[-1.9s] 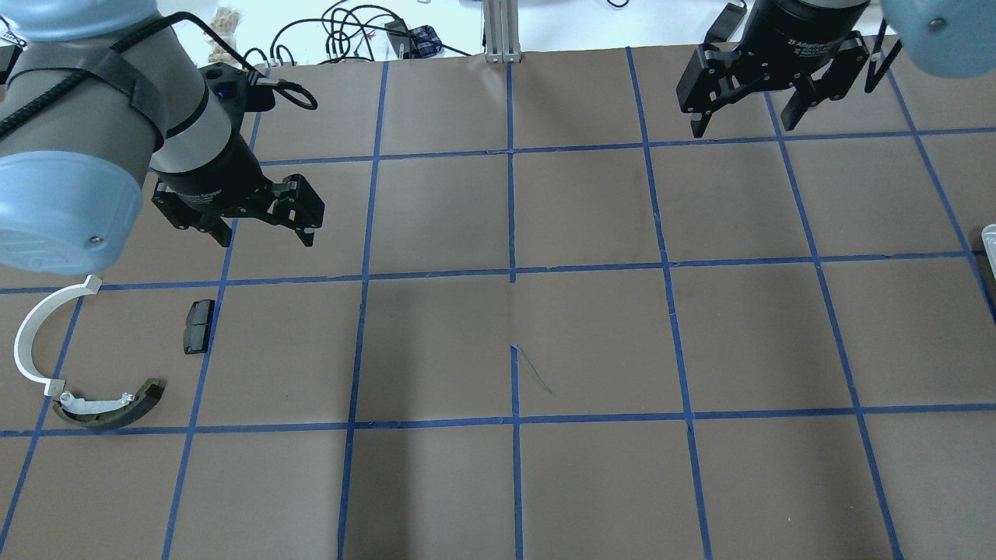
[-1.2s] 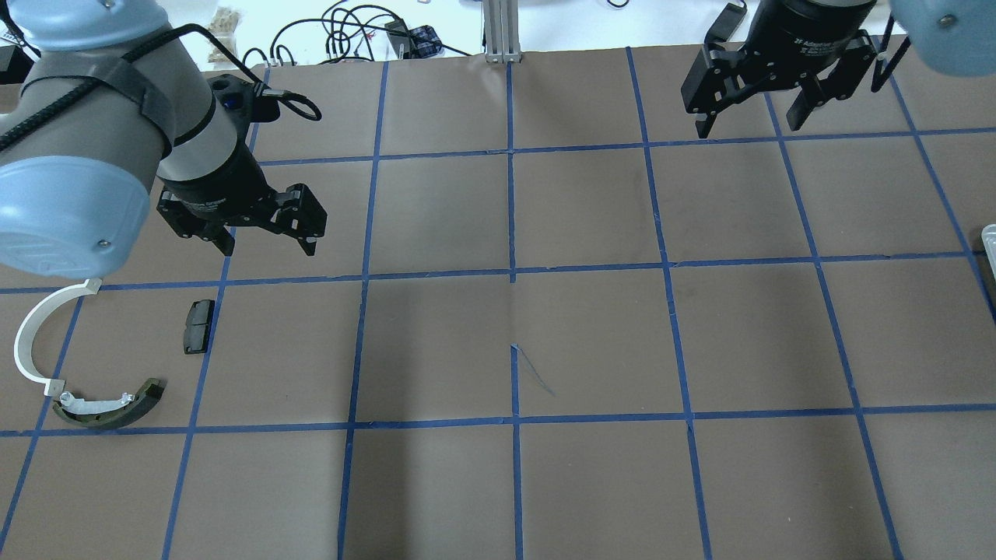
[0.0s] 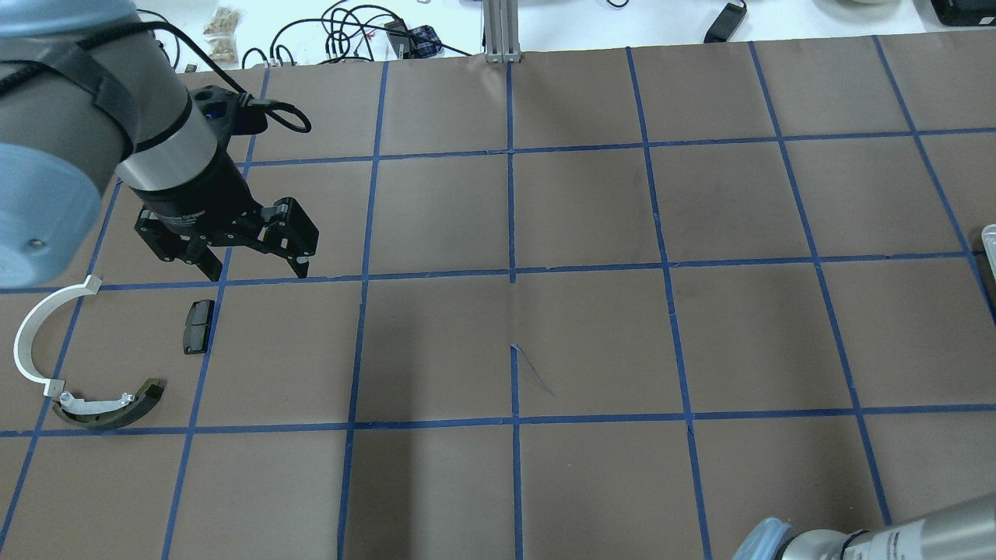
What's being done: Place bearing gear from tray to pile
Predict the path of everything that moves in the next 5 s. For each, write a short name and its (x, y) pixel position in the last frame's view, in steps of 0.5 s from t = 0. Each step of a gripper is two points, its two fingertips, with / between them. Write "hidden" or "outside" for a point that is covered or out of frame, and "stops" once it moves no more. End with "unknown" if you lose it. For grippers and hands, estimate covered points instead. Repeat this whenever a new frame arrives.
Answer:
small black bearing gear: hidden hidden hidden hidden hidden hidden hidden hidden hidden (583, 274) (543, 295)
robot's left gripper: (227, 274)/(305, 271) (214, 258)/(296, 254) (216, 261)/(297, 258) (208, 264)/(289, 263) (211, 269)/(291, 269) (212, 256)/(292, 255) (214, 245)/(294, 244) (226, 242)/(303, 240) (227, 243)/(304, 240) (229, 246)/(306, 242) (235, 251)/(310, 248)
robot's right gripper: outside outside outside outside outside outside outside (944, 232)/(959, 229) (729, 240)/(744, 238) (555, 277)/(570, 278) (510, 304)/(528, 307)

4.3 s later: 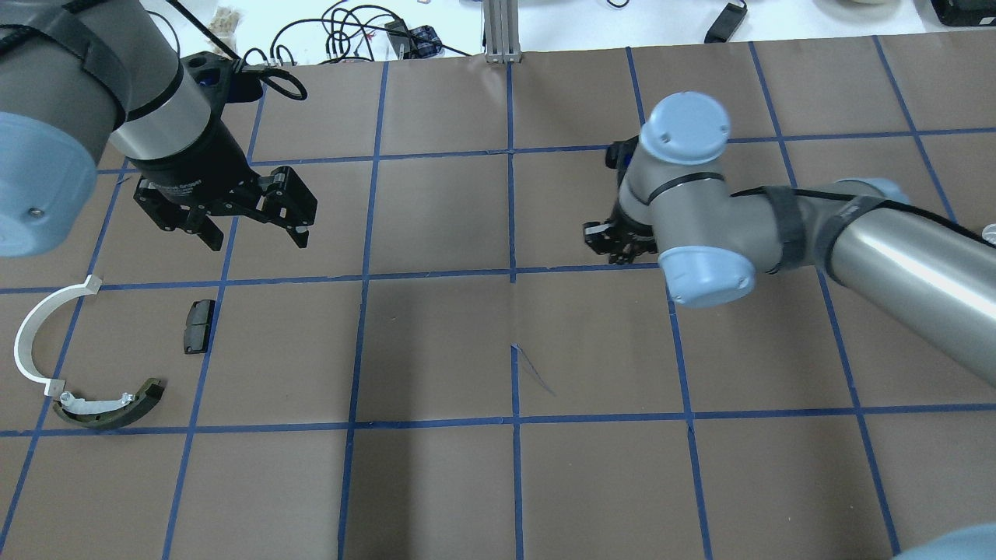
small black bearing gear: (621, 260) (551, 287) (534, 303) (526, 311) (526, 311) (526, 311) (526, 311) (526, 311) (526, 311) (524, 307) (461, 296)
robot's left gripper: (227, 244)/(305, 241) (231, 252)/(308, 249) (247, 246)/(320, 243) (320, 249)/(390, 249) (421, 266)/(485, 269) (479, 290)/(538, 294) (501, 304)/(557, 309) (506, 307)/(554, 312) (511, 312)/(549, 317) (522, 308)/(536, 310) (495, 291)/(509, 293)
robot's right gripper: (616, 256)/(631, 256) (519, 299)/(535, 301) (523, 275)/(564, 279) (667, 212)/(727, 207) (892, 214)/(956, 201) outside outside outside outside outside outside

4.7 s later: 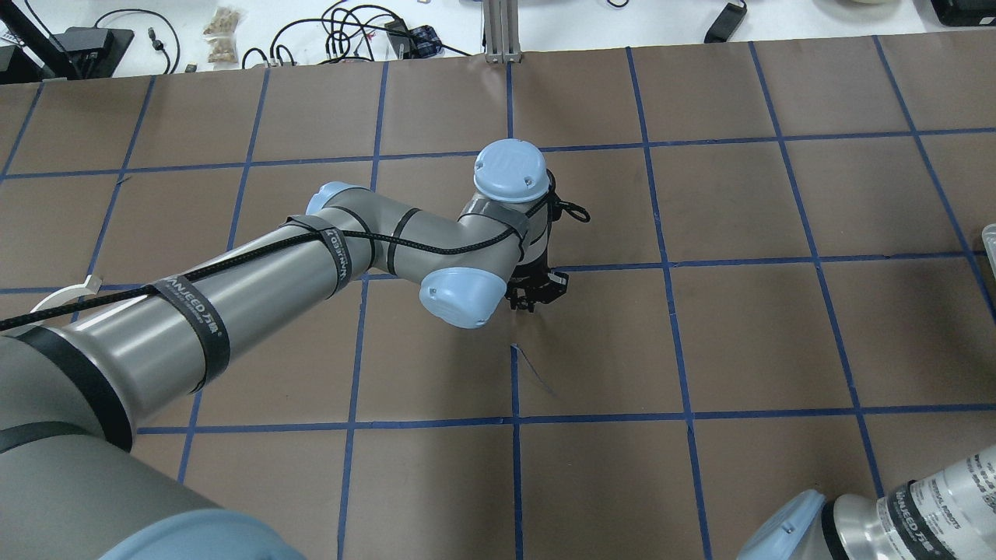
small black bearing gear: (523, 305) (426, 290) (329, 276) (242, 279) (162, 304) (133, 323) (139, 329) stops
small black bearing gear: hidden hidden hidden hidden (791, 194) (589, 230) (490, 279) (485, 307) stops
robot's left gripper: (517, 303)/(531, 305) (469, 280)/(483, 282) (339, 260)/(354, 262) (225, 281)/(238, 283) (137, 313)/(150, 314) (132, 326)/(144, 327) (140, 327)/(152, 328) (132, 320)/(160, 323) (159, 280)/(210, 286) (258, 254)/(314, 255) (374, 275)/(431, 279)
robot's right gripper: outside outside outside (944, 206)/(949, 198) (728, 184)/(737, 178) (543, 227)/(556, 225) (478, 277)/(490, 278) (483, 267)/(521, 271) (560, 209)/(625, 211) (639, 151)/(720, 145) (661, 143)/(744, 125)

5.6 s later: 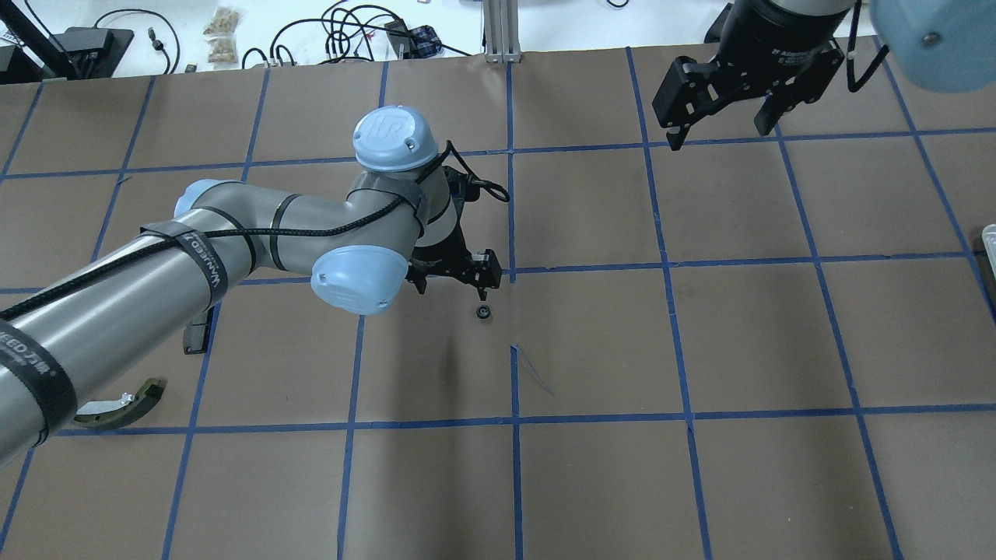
small black bearing gear: (484, 311) (484, 311) (484, 311) (481, 311) (471, 305) (384, 275) (233, 272) (141, 298) (117, 314) (125, 318) (127, 320)
robot's left gripper: (433, 288)/(488, 293) (448, 291)/(501, 297) (455, 299)/(500, 304) (472, 308)/(491, 310) (472, 302)/(485, 303) (389, 269)/(402, 270) (224, 268)/(237, 270) (130, 298)/(142, 299) (115, 313)/(127, 314) (128, 315)/(140, 316) (128, 318)/(139, 318)
robot's right gripper: (676, 149)/(758, 137) (690, 154)/(776, 147) (697, 166)/(783, 162) (692, 174)/(776, 170) stops

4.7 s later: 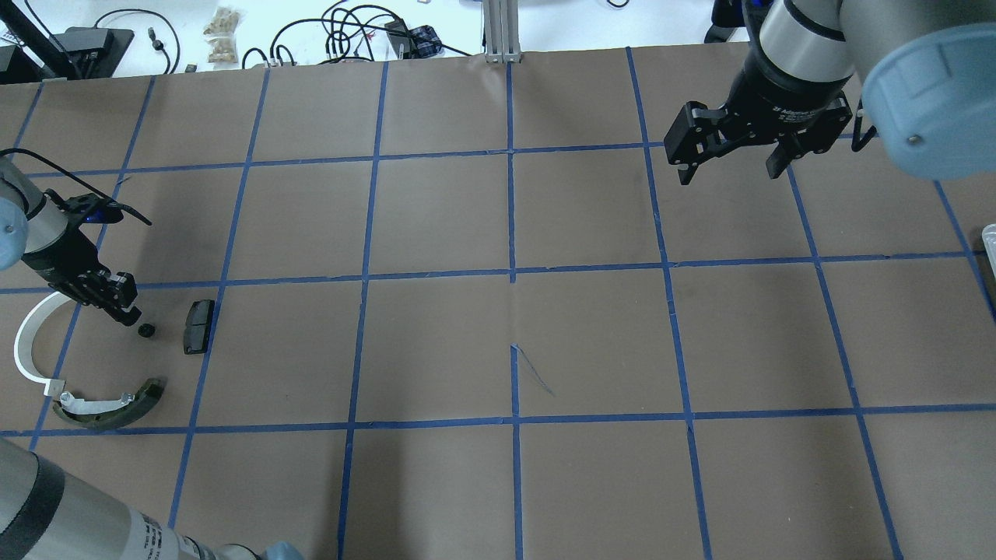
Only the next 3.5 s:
robot's left gripper: (129, 316)/(140, 317) (127, 319)/(138, 320) (126, 321)/(137, 321) (111, 316)/(144, 318) (124, 272)/(167, 270) (177, 218)/(235, 219) (257, 193)/(322, 197) (260, 212)/(331, 214)

